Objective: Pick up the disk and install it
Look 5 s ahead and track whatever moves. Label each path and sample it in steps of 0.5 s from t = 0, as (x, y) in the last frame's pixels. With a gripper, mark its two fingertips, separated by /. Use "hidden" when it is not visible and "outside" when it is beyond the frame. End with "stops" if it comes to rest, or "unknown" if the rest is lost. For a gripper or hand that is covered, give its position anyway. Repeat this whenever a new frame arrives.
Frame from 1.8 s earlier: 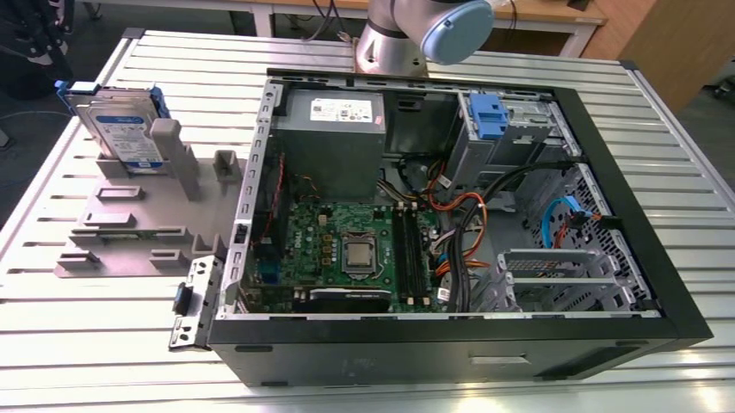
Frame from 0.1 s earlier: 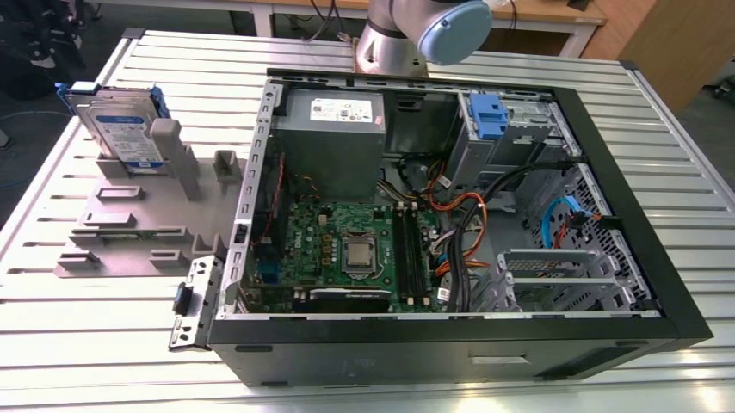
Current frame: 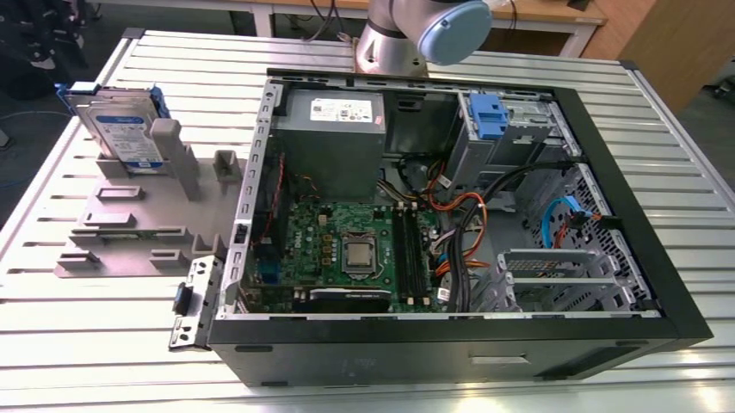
gripper: (80, 77)/(70, 86) (90, 74)/(71, 91) (93, 76)/(75, 94) (93, 76)/(75, 94) (93, 76)/(75, 94) (92, 76)/(74, 95) (86, 79)/(67, 97) (87, 81)/(69, 100) (89, 85)/(73, 103) (91, 87)/(75, 105) (94, 91)/(79, 109)

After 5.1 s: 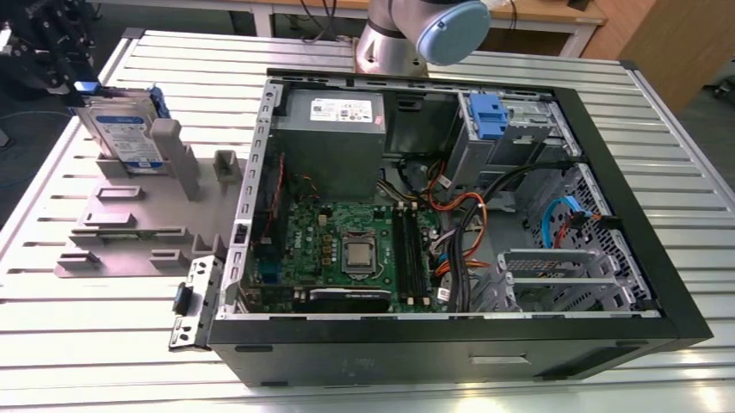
gripper: (95, 92)/(80, 110) (98, 97)/(84, 115) (100, 100)/(86, 119) (103, 104)/(89, 123) stops

